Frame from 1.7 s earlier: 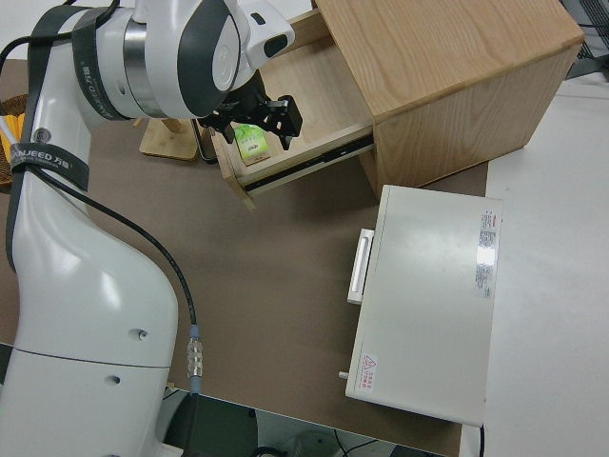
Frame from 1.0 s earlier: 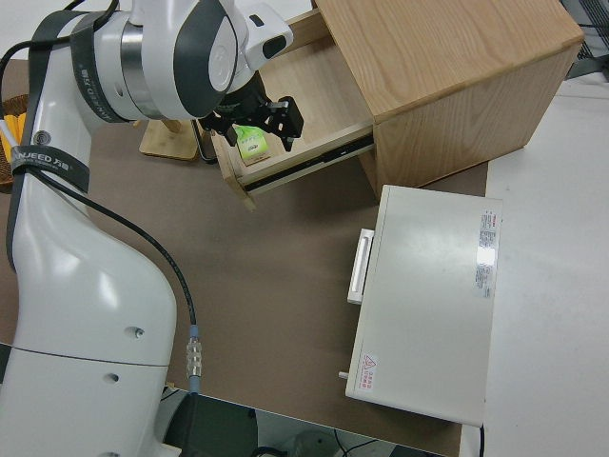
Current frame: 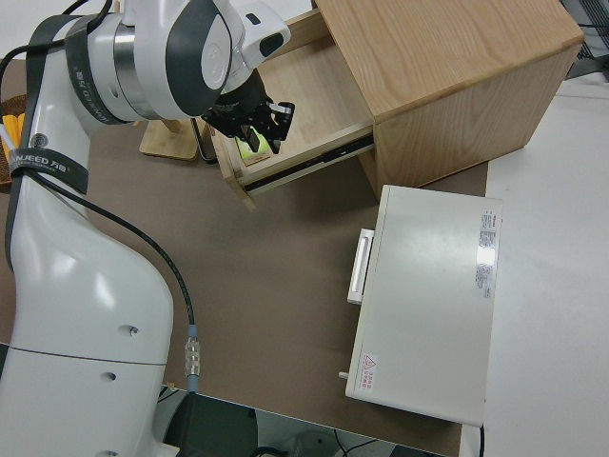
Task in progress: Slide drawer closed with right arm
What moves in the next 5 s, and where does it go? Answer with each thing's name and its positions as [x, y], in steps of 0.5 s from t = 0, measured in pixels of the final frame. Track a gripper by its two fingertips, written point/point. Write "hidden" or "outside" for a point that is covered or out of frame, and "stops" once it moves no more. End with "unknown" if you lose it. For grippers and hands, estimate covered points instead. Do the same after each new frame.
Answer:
black robot gripper: [256, 151]/[277, 153] [254, 143]/[267, 145] [252, 135]/[257, 136] [198, 134]/[202, 135] [165, 141]/[170, 141] [147, 152]/[153, 150] [128, 164]/[135, 159] [139, 170]/[146, 166] [158, 166]/[166, 162] [180, 159]/[188, 155] [202, 152]/[210, 147]

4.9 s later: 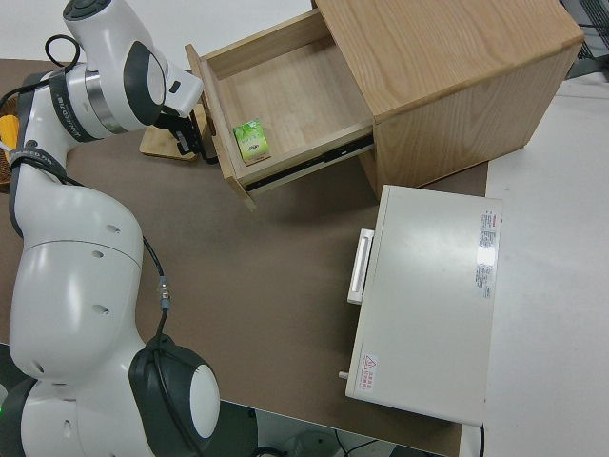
wooden drawer with black handle: [282, 109] [303, 101] [325, 92] [347, 83] [365, 76] [383, 69] [397, 63] [406, 60] stops
small green packet: [251, 142] [273, 132] [295, 122] [317, 113] [335, 106] [351, 100] hidden hidden hidden hidden hidden
black robot gripper: [199, 153]/[207, 149] [222, 145]/[230, 140] [246, 136]/[253, 131] [269, 127]/[275, 122] [288, 123]/[295, 118] [307, 118]/[314, 113] [322, 114]/[328, 109] [331, 110]/[337, 106] [333, 109]/[340, 104] [314, 108]/[321, 103] [278, 113]/[285, 107]

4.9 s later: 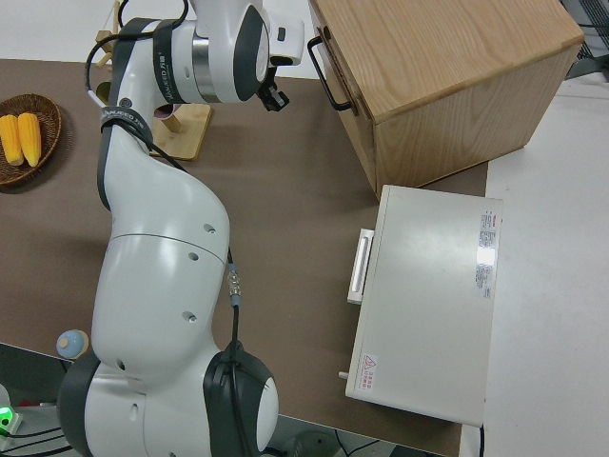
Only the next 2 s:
black robot gripper: [280, 109]/[287, 103] [272, 122]/[279, 118] [264, 135]/[271, 133] [255, 146]/[264, 146] [236, 144]/[281, 145]

